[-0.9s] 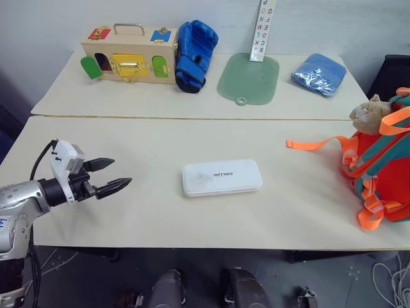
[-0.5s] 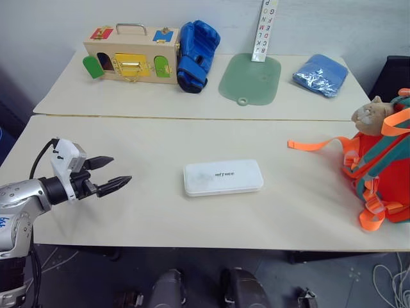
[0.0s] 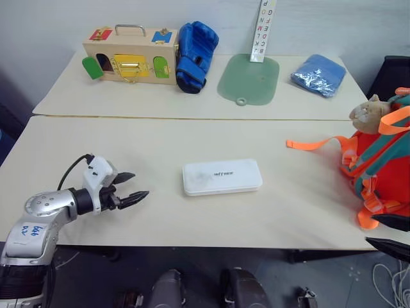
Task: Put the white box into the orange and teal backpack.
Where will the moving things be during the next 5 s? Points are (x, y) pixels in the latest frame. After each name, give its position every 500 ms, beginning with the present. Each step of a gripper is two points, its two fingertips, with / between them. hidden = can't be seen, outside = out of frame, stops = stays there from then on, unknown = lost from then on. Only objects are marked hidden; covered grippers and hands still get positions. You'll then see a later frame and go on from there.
white box: (222, 178) (222, 178) (220, 179) (217, 180) (215, 180) (215, 178) (215, 176) (221, 161) (227, 142) (218, 133) (182, 104)
orange and teal backpack: (393, 162) (393, 162) (393, 162) (393, 162) (393, 162) (393, 162) (393, 162) (393, 162) (393, 162) (394, 158) (362, 143)
beige plush keychain: (371, 116) (371, 116) (371, 116) (371, 116) (371, 116) (371, 116) (371, 116) (371, 116) (371, 116) (376, 110) (313, 110)
left gripper: (136, 175)/(150, 192) (161, 172)/(164, 170) (160, 174)/(164, 176) (158, 176)/(165, 182) (154, 173)/(165, 181) (175, 176)/(183, 177) (197, 178)/(201, 174) (203, 166)/(206, 160) (207, 149)/(209, 143) (200, 141)/(202, 135) (168, 113)/(170, 106)
right gripper: (370, 217)/(365, 239) (267, 179)/(265, 178) (265, 181)/(263, 180) (262, 184)/(260, 182) (259, 184)/(258, 182) (257, 185)/(255, 184) (255, 187)/(253, 186) (288, 185)/(285, 183) (342, 179)/(337, 177) (352, 157)/(348, 151) (312, 149)/(307, 144)

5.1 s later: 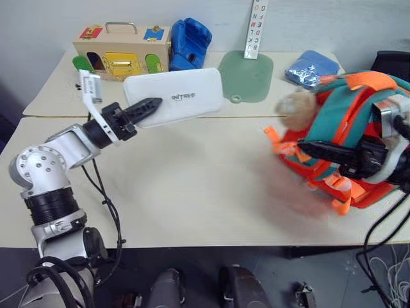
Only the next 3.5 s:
white box: (174, 98) (191, 92) (220, 120) (227, 130) hidden hidden hidden hidden
orange and teal backpack: (354, 139) (309, 150) (310, 153) (309, 152) (303, 150) (306, 151) (302, 151) (292, 155)
beige plush keychain: (297, 110) (256, 151) (259, 156) (254, 152) (246, 147) (243, 144) (238, 138) (192, 123)
left gripper: (161, 106)/(163, 99) (171, 105)/(174, 100) (197, 130)/(199, 129) (214, 130)/(216, 140) (241, 121)/(240, 150) (234, 114)/(240, 151) (238, 126)/(244, 151) (193, 118)/(197, 132)
right gripper: (302, 148)/(297, 144) (303, 190)/(299, 195) (298, 196)/(294, 201) (292, 195)/(288, 200) (281, 191)/(277, 196) (274, 191)/(270, 196) (273, 193)/(269, 198) (277, 198)/(273, 202)

